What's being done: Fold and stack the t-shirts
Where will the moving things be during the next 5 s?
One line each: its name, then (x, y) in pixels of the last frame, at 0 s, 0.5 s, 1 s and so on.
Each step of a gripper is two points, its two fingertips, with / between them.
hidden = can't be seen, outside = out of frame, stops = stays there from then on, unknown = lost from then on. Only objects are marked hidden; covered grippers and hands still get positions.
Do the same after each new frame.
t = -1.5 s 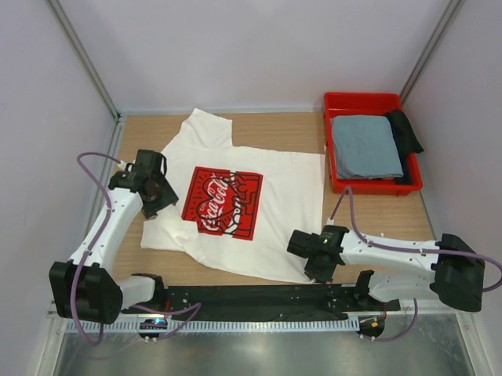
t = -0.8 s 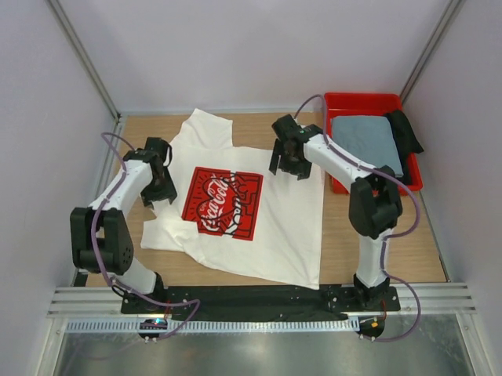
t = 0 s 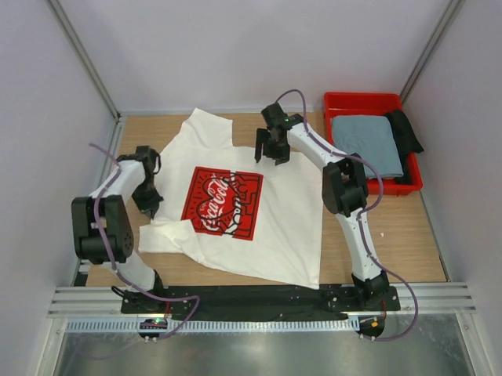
white Coca-Cola t-shirt: (237, 201) (231, 205) (225, 209) (223, 204) (227, 186) (227, 186) (227, 186) (227, 187) stops
robot's left gripper: (150, 218)/(150, 218) (115, 252)/(123, 239) (151, 201)/(165, 190) (168, 195)/(181, 187) (179, 171)/(195, 164) (168, 196)/(180, 190) (171, 210)/(179, 207) (174, 216)/(176, 215) (172, 223)/(172, 223) (182, 259)/(183, 259) (179, 232)/(187, 223)
robot's right gripper: (257, 162)/(275, 164) (259, 171)/(276, 173) (270, 177)/(289, 179) (277, 167)/(296, 168) (288, 144)/(307, 145) (282, 141)/(305, 145) (273, 169)/(296, 172) (273, 168)/(296, 171) (270, 171)/(293, 174) (265, 183)/(288, 185) (267, 187)/(290, 189)

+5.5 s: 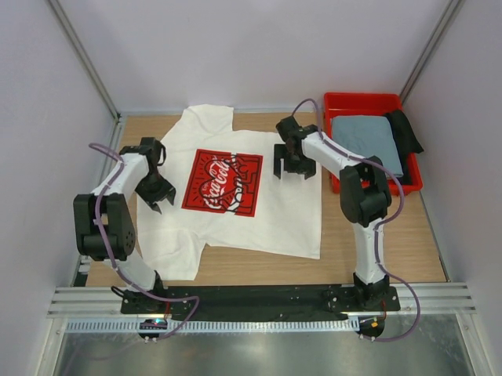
robot's left gripper: (161, 212)/(170, 204) (152, 219)/(159, 210) (131, 225)/(138, 217) (135, 251)/(141, 242) (142, 256)/(146, 248) (145, 253)/(146, 251) (145, 249)/(145, 249) (144, 244)/(144, 244) (142, 247)/(142, 247) (141, 248)/(141, 248) (139, 254)/(139, 254)
robot's right gripper: (281, 178)/(304, 178) (275, 165)/(297, 164) (277, 173)/(302, 173) (282, 197)/(307, 197) (289, 198)/(314, 200) (294, 199)/(319, 202) (302, 210)/(327, 216) (314, 230)/(331, 240) (314, 252)/(327, 261) (315, 252)/(320, 256) (323, 247)/(323, 247)

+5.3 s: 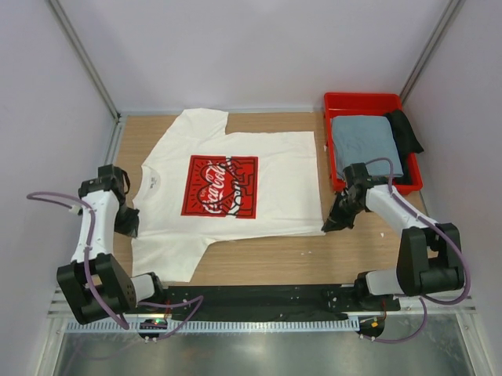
white Coca-Cola t-shirt: (221, 193) (222, 186) (223, 181) (224, 178) (225, 175) (226, 173) stops
robot's left gripper: (133, 236)/(133, 236) (140, 219)/(140, 219) (143, 199)/(143, 199) (148, 191)/(148, 191) (149, 186)/(149, 186) (150, 182)/(150, 182) (153, 185)/(153, 185) stops
robot's right gripper: (324, 230)/(324, 230) (322, 213)/(322, 213) (322, 203)/(322, 203) (323, 201)/(323, 201) (323, 201)/(323, 201) (325, 194)/(325, 194) (325, 194)/(325, 194) (326, 193)/(326, 193) stops

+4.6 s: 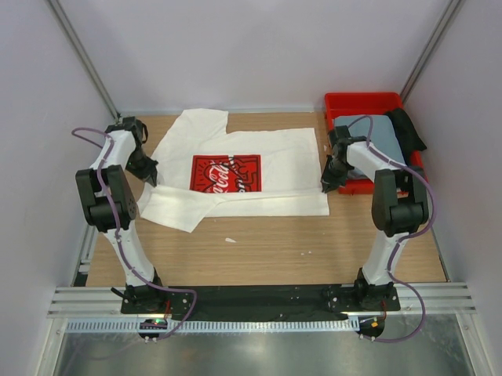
robot's left gripper: (154, 185)/(154, 185) (154, 186)/(154, 186) (150, 186)/(153, 183) (150, 212)/(158, 204) (169, 231)/(178, 223) (185, 234)/(193, 226) (191, 227)/(191, 227) (190, 191)/(190, 191) (190, 187)/(190, 187) (194, 167)/(194, 167) (194, 166)/(194, 166)
robot's right gripper: (326, 191)/(326, 191) (326, 189)/(326, 189) (323, 183)/(329, 185) (309, 183)/(326, 187) (296, 192)/(312, 195) (298, 199)/(314, 202) (299, 198)/(315, 201) (299, 196)/(316, 199) (301, 193)/(318, 196) (301, 194)/(317, 197) (306, 192)/(320, 196)

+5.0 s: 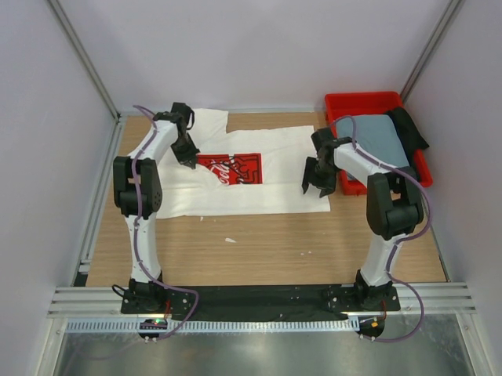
robot's left gripper: (194, 167)/(194, 167) (190, 164)/(190, 164) (187, 158)/(196, 154) (142, 155)/(149, 149) (147, 162)/(152, 156) (151, 172)/(154, 169) (152, 178)/(154, 175) (154, 193)/(154, 193) (150, 209)/(150, 209) stops
robot's right gripper: (305, 192)/(320, 196) (310, 183)/(323, 186) (298, 167)/(313, 172) (228, 146)/(240, 147) (202, 161)/(209, 161) (201, 158)/(206, 159) (202, 159)/(202, 159) (200, 149)/(201, 149) (206, 155)/(206, 155) (212, 154)/(212, 154) (218, 158)/(219, 158)

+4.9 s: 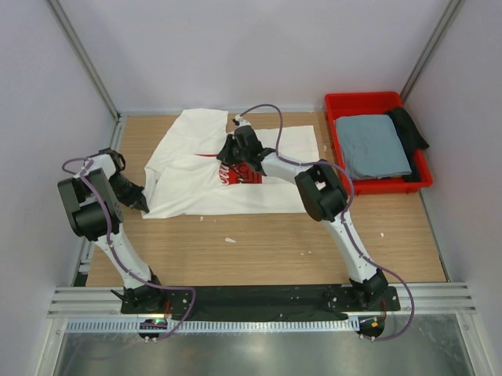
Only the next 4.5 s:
robot's left gripper: (147, 212)/(147, 212) (147, 212)/(147, 212) (139, 201)/(143, 197) (175, 139)/(181, 136) (181, 148)/(185, 147) (182, 152)/(185, 152) (184, 152)/(184, 152) (181, 148)/(181, 148) (176, 144)/(176, 144) (175, 142)/(175, 142)
robot's right gripper: (218, 158)/(218, 158) (224, 161)/(226, 161) (205, 139)/(217, 139) (236, 167)/(249, 168) (270, 168)/(283, 170) (270, 173)/(283, 175) stops

